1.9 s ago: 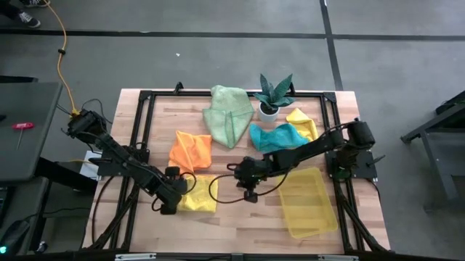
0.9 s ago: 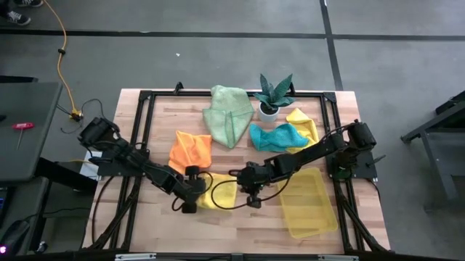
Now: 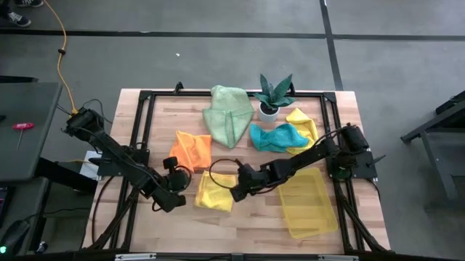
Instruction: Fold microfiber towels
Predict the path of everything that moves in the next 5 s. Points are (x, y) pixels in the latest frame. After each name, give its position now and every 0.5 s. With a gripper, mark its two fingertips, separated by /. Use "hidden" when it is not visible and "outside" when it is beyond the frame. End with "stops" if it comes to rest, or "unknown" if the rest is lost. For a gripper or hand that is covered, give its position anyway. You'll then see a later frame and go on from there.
yellow microfiber towel: (216, 191) (216, 191) (215, 191) (217, 191) (227, 189) (237, 186) (233, 186) (229, 186) (227, 186) stops
robot's left gripper: (189, 178)/(189, 178) (190, 178)/(190, 178) (190, 178)/(190, 178) (190, 178)/(190, 178) (195, 181)/(195, 181) (212, 186)/(212, 186) (218, 188)/(218, 188) (219, 188)/(219, 188) (219, 188)/(219, 188) (218, 188)/(218, 188) (214, 185)/(214, 185)
robot's right gripper: (233, 196)/(241, 192) (228, 198)/(237, 195) (225, 195)/(231, 194) (228, 197)/(232, 196) (247, 190)/(247, 190) (248, 187)/(248, 187) (237, 188)/(237, 188) (230, 187)/(230, 187) (226, 188)/(229, 186) (223, 194)/(226, 188) (228, 196)/(229, 189)

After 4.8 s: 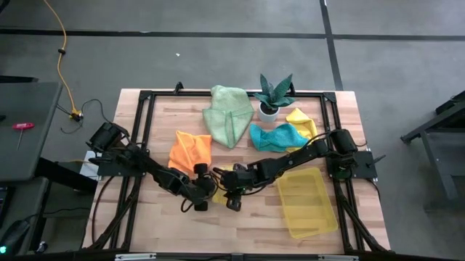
robot's left gripper: (215, 186)/(215, 186) (212, 183)/(212, 183) (211, 181)/(211, 181) (197, 180)/(197, 180) (205, 208)/(205, 208) (200, 178)/(200, 178) stops
robot's right gripper: (225, 196)/(226, 189) (234, 194)/(234, 187) (234, 193)/(234, 185) (239, 185)/(239, 182) (229, 185)/(229, 185) (225, 182)/(225, 182) (217, 184)/(217, 184) (216, 182)/(216, 182) (229, 188)/(229, 188) (225, 196)/(225, 196) (222, 200)/(222, 200)

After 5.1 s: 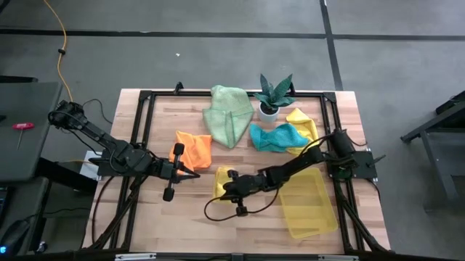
yellow microfiber towel: (225, 185) (224, 185) (223, 186) (223, 186) (224, 185) (224, 185) (225, 184) (227, 183) (232, 178) (236, 173) (236, 173)
robot's right gripper: (220, 200)/(220, 200) (216, 203)/(216, 203) (216, 187)/(216, 187) (224, 169)/(224, 169) (229, 173)/(229, 173) (224, 189)/(224, 189) (221, 193)/(221, 193) (231, 191)/(231, 191) (239, 182)/(239, 182) (254, 175)/(254, 175) (248, 173)/(251, 165)

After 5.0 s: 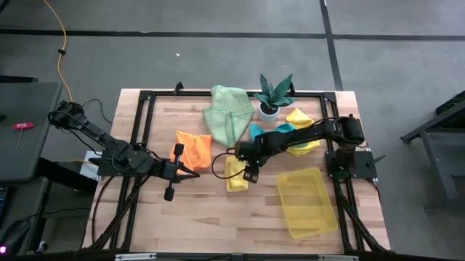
yellow microfiber towel: (236, 173) (236, 173) (236, 173) (235, 173) (235, 174) (250, 176) (269, 181) (295, 190) stops
robot's right gripper: (248, 173)/(251, 165) (245, 176)/(250, 166) (240, 176)/(248, 172) (237, 177)/(243, 173) (240, 173)/(240, 173) (251, 173)/(251, 173) (270, 182)/(270, 182) (307, 189)/(307, 189) (312, 202)/(312, 202) (303, 197)/(303, 197) (306, 196)/(306, 196)

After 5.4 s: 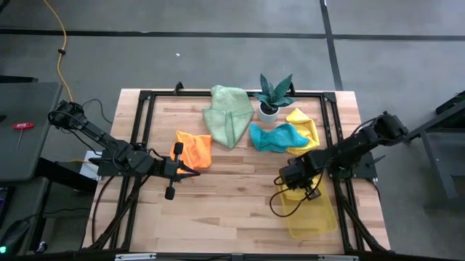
robot's left gripper: (200, 175)/(200, 175) (200, 175)/(200, 175) (200, 175)/(200, 175) (200, 175)/(200, 175) (200, 175)/(200, 175) (200, 175)/(200, 175) (200, 175)/(200, 175) (195, 170)/(195, 170) (198, 165)/(198, 165) (201, 160)/(201, 161) (196, 164)/(195, 174)
robot's right gripper: (300, 184)/(300, 184) (299, 184)/(298, 181) (302, 180)/(301, 174) (307, 186)/(307, 185) (314, 187)/(314, 187) (291, 184)/(291, 184) (293, 185)/(293, 185) (261, 160)/(261, 160) (246, 148)/(246, 148) stops

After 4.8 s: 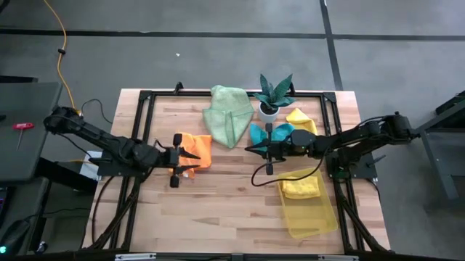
orange microfiber towel: (190, 152) (190, 152) (190, 152) (191, 152) (192, 152) (193, 151) (207, 149) (213, 153) (211, 161) stops
robot's left gripper: (201, 159)/(200, 166) (190, 174)/(190, 184) (192, 174)/(193, 183) (192, 175)/(193, 182) (192, 176)/(193, 181) (192, 167)/(192, 167) (204, 132)/(204, 132) (198, 141)/(198, 141) (192, 176)/(192, 176) (197, 175)/(197, 175) (198, 174)/(198, 174)
robot's right gripper: (245, 149)/(245, 149) (245, 148)/(245, 148) (245, 149)/(245, 149) (245, 149)/(245, 149) (245, 149)/(245, 149) (245, 149)/(245, 149) (245, 149)/(245, 149) (245, 149)/(245, 149) (245, 150)/(245, 150) (245, 164)/(244, 158) (236, 171)/(234, 164)

